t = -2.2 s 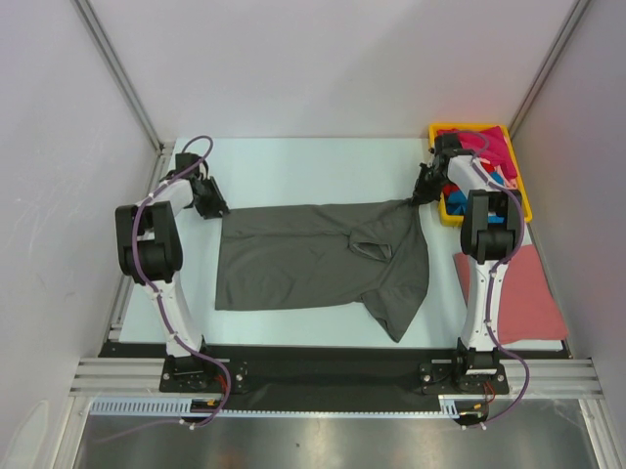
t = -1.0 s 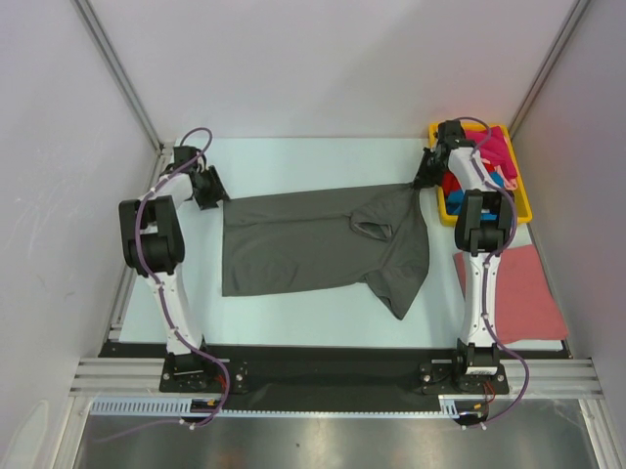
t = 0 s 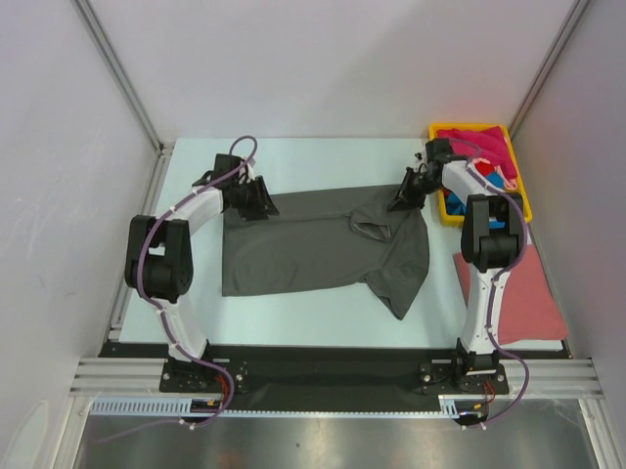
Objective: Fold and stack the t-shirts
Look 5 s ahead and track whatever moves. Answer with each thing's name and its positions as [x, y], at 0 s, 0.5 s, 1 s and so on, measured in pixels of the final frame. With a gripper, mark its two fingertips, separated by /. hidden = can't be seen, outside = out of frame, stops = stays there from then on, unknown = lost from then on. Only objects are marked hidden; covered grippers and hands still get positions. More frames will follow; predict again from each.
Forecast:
robot's left gripper: [268, 217]/[277, 213] [270, 221]/[279, 218] [270, 223]/[280, 219] [270, 223]/[280, 219] [270, 223]/[280, 219] [299, 213]/[311, 210] [371, 215]/[372, 215] [366, 209]/[368, 209] [361, 223]/[363, 222] [354, 226]/[358, 226] [279, 185]/[296, 182]
robot's right gripper: [389, 209]/[389, 209] [386, 215]/[386, 215] [382, 229]/[382, 229] [375, 237]/[375, 237] [366, 242]/[366, 242] [391, 224]/[393, 225] [411, 202]/[411, 202] [418, 186]/[418, 186] [411, 192]/[411, 192] [408, 197]/[408, 197] [413, 187]/[420, 190]

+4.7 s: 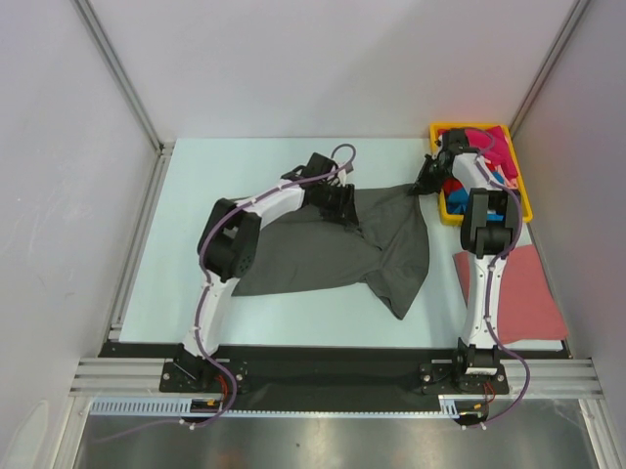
dark grey t-shirt: [330, 243] [330, 243] [330, 243] [330, 243] [329, 243] [326, 240] [319, 234] stops
robot's left gripper: [347, 223]/[358, 223] [234, 182]/[257, 174] [219, 210]/[237, 204] [218, 210]/[237, 204] [230, 203]/[232, 203] [223, 198]/[223, 198] [199, 203]/[218, 195] [191, 247]/[207, 237] [203, 288]/[216, 274] [207, 286]/[218, 274] [210, 284]/[215, 278]
robot's right gripper: [411, 194]/[411, 194] [410, 189]/[418, 192] [407, 186]/[415, 188] [412, 184]/[422, 187] [415, 189]/[421, 191] [411, 181]/[411, 181] [406, 185]/[417, 188] [404, 240]/[418, 243] [395, 279]/[410, 285] [398, 280]/[412, 287] [401, 287]/[413, 295]

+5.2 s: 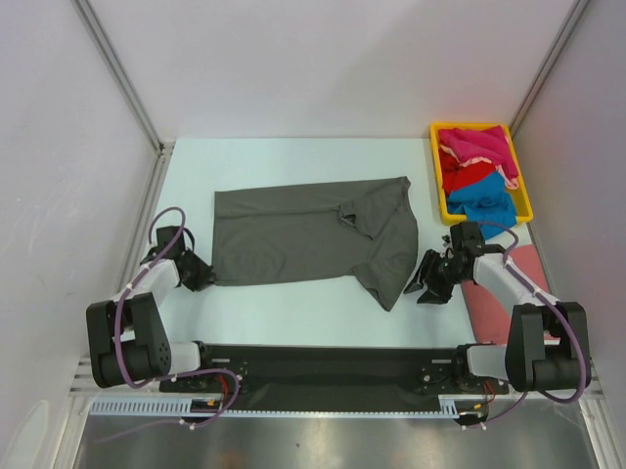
robot's left gripper: [213, 281]/[214, 280] [215, 279]/[215, 279] [215, 279]/[215, 279] [206, 281]/[217, 269] [251, 274]/[263, 267] [326, 269]/[339, 266] [358, 271]/[366, 269] [368, 276]/[375, 274] [368, 272]/[374, 270] [363, 269]/[369, 267] [363, 268]/[369, 266]
robot's right gripper: [405, 291]/[417, 300] [403, 286]/[410, 291] [377, 279]/[384, 282] [370, 296]/[371, 296] [374, 274]/[375, 274] [384, 263]/[385, 263] [381, 253]/[384, 253] [370, 280]/[378, 281] [371, 288]/[379, 290] [368, 286]/[375, 288] [369, 279]/[372, 280]

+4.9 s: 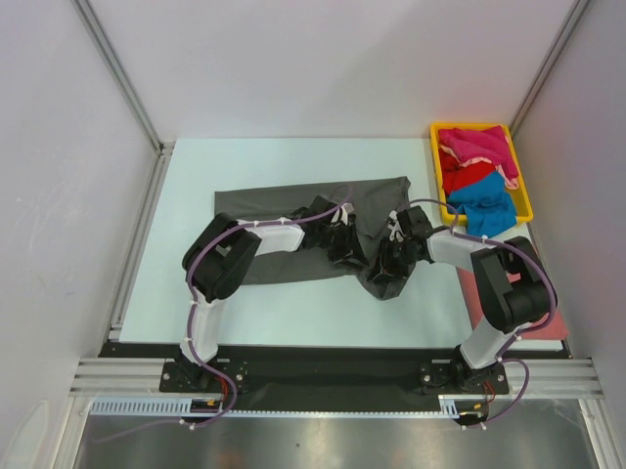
robot's left gripper: [363, 268]/[369, 266] [357, 265]/[363, 263] [353, 260]/[360, 258] [348, 265]/[355, 263] [346, 265]/[354, 263] [346, 264]/[353, 263] [340, 269]/[348, 267] [335, 272]/[341, 270] [341, 268]/[348, 266] [346, 268]/[352, 267] [346, 267]/[353, 265]
robot's right gripper: [369, 279]/[373, 281] [368, 277]/[368, 278] [364, 277]/[364, 277] [357, 290]/[360, 291] [360, 281]/[367, 284] [358, 272]/[366, 275] [347, 277]/[354, 281] [350, 267]/[356, 271] [366, 254]/[367, 254] [363, 262]/[364, 262] [349, 279]/[350, 279]

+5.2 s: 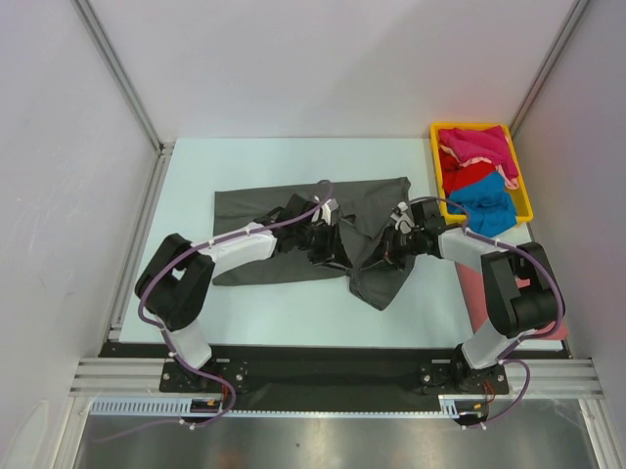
dark grey t-shirt: [319, 235] [319, 235] [319, 235] [319, 235] [319, 235] [319, 235] [319, 235] [319, 235] [319, 235] [319, 235] [301, 223]
robot's left gripper: [346, 269]/[352, 267] [340, 282]/[352, 283] [338, 286]/[348, 287] [340, 285]/[355, 286] [340, 284]/[356, 285] [333, 280]/[349, 279] [328, 283]/[344, 281] [320, 287]/[335, 285] [352, 269]/[362, 268] [344, 286]/[351, 285] [343, 265]/[352, 266]
robot's right gripper: [361, 268]/[362, 268] [367, 281]/[368, 281] [364, 282]/[365, 283] [364, 282]/[365, 283] [364, 284]/[365, 285] [363, 284]/[365, 286] [359, 276]/[360, 277] [349, 281]/[350, 282] [358, 275]/[359, 276] [376, 307]/[377, 308] [358, 208]/[359, 210]

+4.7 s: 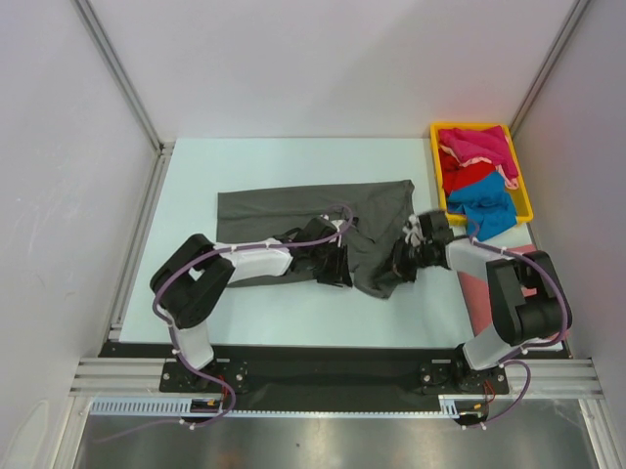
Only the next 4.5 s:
dark grey t-shirt: [319, 234] [302, 223] [306, 224] [311, 225] [313, 225] [311, 230] stops
robot's left gripper: [344, 283]/[351, 284] [329, 257]/[339, 257] [267, 253]/[282, 249] [259, 271]/[269, 266] [239, 278]/[249, 269] [214, 283]/[224, 274] [213, 275]/[228, 262] [217, 284]/[231, 268] [213, 297]/[223, 280] [217, 286]/[218, 284]
robot's right gripper: [373, 278]/[374, 279] [361, 229]/[363, 231] [379, 250]/[386, 257] [391, 243]/[398, 249] [408, 242]/[408, 242] [402, 247]/[402, 247] [401, 263]/[411, 269] [397, 256]/[402, 259] stops

